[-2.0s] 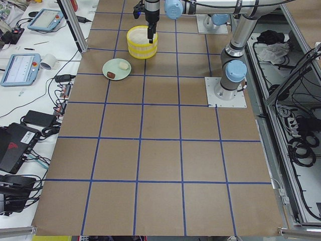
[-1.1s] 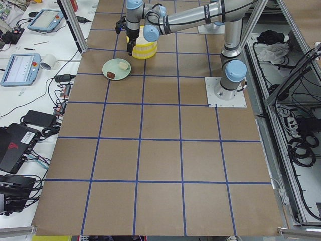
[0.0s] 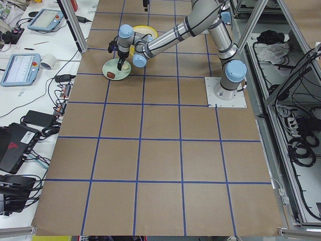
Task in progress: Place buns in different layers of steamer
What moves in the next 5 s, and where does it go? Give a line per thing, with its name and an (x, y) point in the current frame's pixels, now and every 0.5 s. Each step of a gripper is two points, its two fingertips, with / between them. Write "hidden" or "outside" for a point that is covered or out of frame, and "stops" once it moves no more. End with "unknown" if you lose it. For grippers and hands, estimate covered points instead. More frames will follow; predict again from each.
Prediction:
white bun: (123, 66) (124, 63) (126, 59) (127, 56) (130, 52) (132, 49) (135, 46) (137, 45) stops
yellow steamer layer: (142, 39) (142, 39) (142, 39) (142, 39) hidden hidden hidden hidden (147, 1) stops
robot's left gripper: (120, 70)/(124, 61) (120, 70)/(122, 65) (120, 66)/(121, 64) (126, 55)/(126, 54) (130, 52)/(130, 51) (131, 51)/(131, 50) (135, 46)/(135, 45) (140, 43)/(140, 42) (139, 43)/(140, 40) (138, 44)/(140, 36) (135, 46)/(138, 36)
robot's right gripper: (147, 13)/(148, 6) (144, 25)/(146, 18) (144, 30)/(146, 24) (145, 31)/(146, 28) (145, 30)/(145, 29) (145, 24)/(145, 24) (148, 9)/(148, 9) outside outside stops

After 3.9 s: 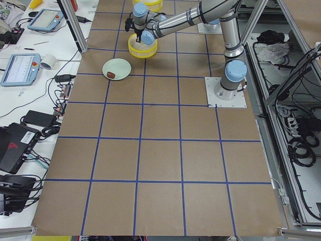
brown bun: (111, 75) (111, 75) (111, 75) (111, 75) (111, 75) (111, 75) (111, 75) (111, 75) (111, 75) (111, 74) (112, 69)
yellow steamer layer: (147, 2) (148, 1) (148, 1) (148, 1) (147, 3) (145, 7) (143, 23) (142, 34) (142, 35) stops
robot's left gripper: (139, 42)/(140, 41) (138, 44)/(140, 37) (136, 45)/(139, 35) (126, 51)/(132, 44) (117, 62)/(124, 55) (110, 69)/(118, 62) (107, 73)/(115, 67) (107, 75)/(115, 69) (108, 77)/(116, 71) (111, 77)/(114, 74) (111, 71)/(113, 70)
robot's right gripper: outside outside outside outside outside outside (144, 19)/(144, 18) (143, 27)/(143, 26) stops

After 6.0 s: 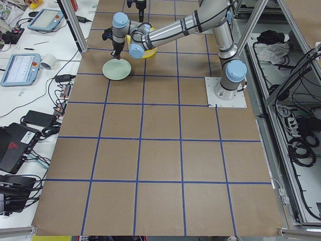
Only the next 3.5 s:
brown bun: (116, 56) (128, 40) (137, 34) (142, 35) stops
robot's left gripper: (117, 58)/(118, 57) (126, 39)/(127, 38) (140, 35)/(140, 33) (141, 38)/(143, 32) (140, 39)/(144, 30) (137, 39)/(141, 29) (133, 41)/(137, 32) (142, 39)/(146, 29)
robot's right gripper: (142, 26)/(143, 20) (144, 10)/(145, 3) outside outside outside outside outside outside

